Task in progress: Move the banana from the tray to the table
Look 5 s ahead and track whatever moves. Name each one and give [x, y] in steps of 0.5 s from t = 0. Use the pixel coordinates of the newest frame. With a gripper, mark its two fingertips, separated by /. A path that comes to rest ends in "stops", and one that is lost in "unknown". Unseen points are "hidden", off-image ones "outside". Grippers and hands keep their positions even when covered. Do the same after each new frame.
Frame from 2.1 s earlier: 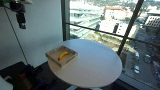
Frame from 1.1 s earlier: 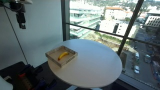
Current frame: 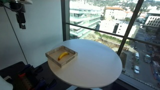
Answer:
gripper: [24, 29]/[22, 29] [24, 29]/[22, 29] [24, 29]/[22, 29] [24, 29]/[22, 29] [29, 28]/[27, 27] [35, 28]/[32, 26] [39, 28]/[37, 26] [44, 32]/[42, 30] [49, 36]/[47, 33] [54, 37]/[51, 35] [57, 39]/[54, 37]

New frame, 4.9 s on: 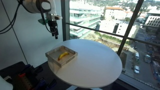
gripper: [57, 39]/[54, 37] [59, 42]/[56, 39] [60, 45]/[57, 43] [60, 45]/[57, 43] [60, 45]/[57, 42] [63, 43]/[60, 40] [63, 44]/[60, 41] [64, 46]/[61, 43] [64, 48]/[61, 45] [65, 50]/[62, 47] [65, 51]/[62, 48]

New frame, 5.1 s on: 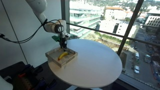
gripper: [64, 51]/[62, 49] [64, 52]/[61, 50] [65, 53]/[62, 51] [65, 54]/[62, 51] [65, 53]/[62, 51] [65, 52]/[62, 49] [64, 53]/[61, 50] [64, 54]/[61, 51] [64, 54]/[61, 52] [65, 55]/[62, 53] [65, 55]/[63, 53]

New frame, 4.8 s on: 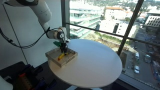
yellow banana: [63, 55] [63, 55] [62, 56] [62, 55] [62, 53] [62, 52] [62, 50] [62, 48] [63, 46] [64, 45] [65, 46]
gripper: [65, 55]/[62, 53] [65, 56]/[63, 54] [64, 55]/[63, 54] [64, 55]/[63, 54] [65, 54]/[63, 53] [65, 52]/[63, 51] [64, 50]/[63, 49] [64, 48]/[63, 47] [66, 46]/[65, 45] [66, 45]/[65, 44] [68, 46]/[67, 45]

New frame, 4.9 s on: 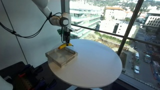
yellow banana: [65, 46] [67, 47] [69, 48] [72, 50] [74, 52] [75, 55] [75, 57] [75, 57] [76, 56] [78, 57] [79, 59]
gripper: [67, 46]/[67, 45] [70, 47]/[69, 46] [72, 48]/[71, 47] [74, 50]/[73, 49] [76, 53]/[75, 51] [78, 55]/[76, 54] [78, 56]/[77, 55] [78, 56]/[77, 55] [78, 56]/[77, 54] [80, 56]/[79, 54] [82, 58]/[81, 57]

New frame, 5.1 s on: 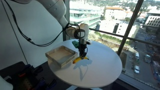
yellow banana: [80, 59] [81, 61] [80, 62] [80, 63] [79, 65] [79, 67] stops
gripper: [82, 59]/[81, 57] [83, 61]/[82, 59] [83, 62]/[82, 60] [82, 63]/[81, 61] [82, 64]/[81, 62] [83, 64]/[81, 60] [83, 64]/[81, 60] [83, 64]/[81, 60] [84, 61]/[82, 57] [83, 56]/[81, 53] [81, 52]/[78, 49]

